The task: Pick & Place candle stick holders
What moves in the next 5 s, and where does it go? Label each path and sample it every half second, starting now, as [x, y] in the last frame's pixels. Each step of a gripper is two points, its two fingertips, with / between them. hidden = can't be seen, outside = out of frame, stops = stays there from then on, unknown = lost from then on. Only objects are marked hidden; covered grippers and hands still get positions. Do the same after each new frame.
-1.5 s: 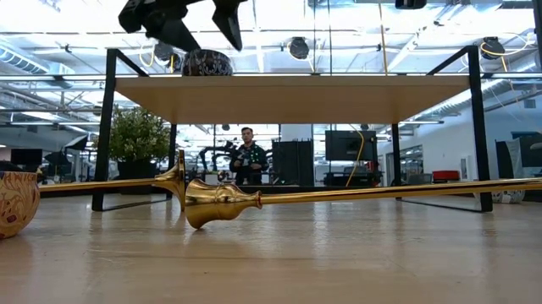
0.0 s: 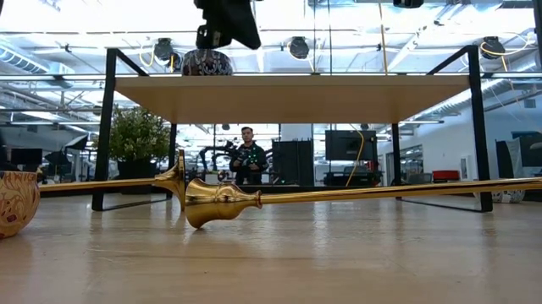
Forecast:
dark patterned candle tin: [207, 66] [198, 67] [189, 68] [188, 68] [188, 68] [185, 67] [180, 67] [174, 66] stops
robot's left gripper: [257, 47]/[257, 47] [235, 68]/[235, 67] [229, 70]/[229, 70] [227, 60]/[227, 60] [228, 68]/[228, 68] [215, 70]/[215, 70] [212, 69]/[212, 69] [216, 69]/[216, 69] [257, 52]/[257, 52] outside outside

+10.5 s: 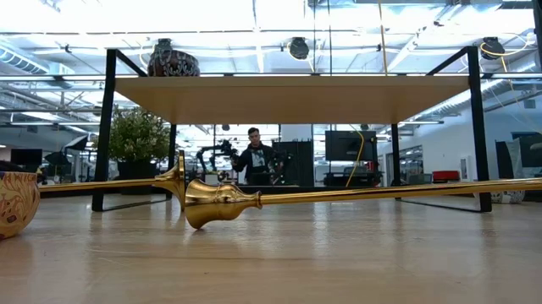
robot's left gripper: outside outside outside outside [7, 120]/[3, 120] [34, 137]/[25, 136] [40, 162]/[16, 163] [18, 185]/outside [13, 189]/outside [5, 192]/outside outside

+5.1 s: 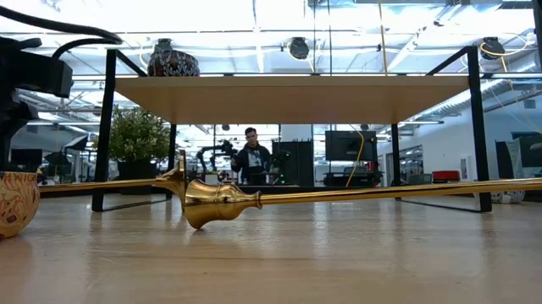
gold candlestick holder: [107, 184] [105, 184] [98, 183] [101, 152] [120, 77] [140, 2] hidden hidden hidden hidden hidden

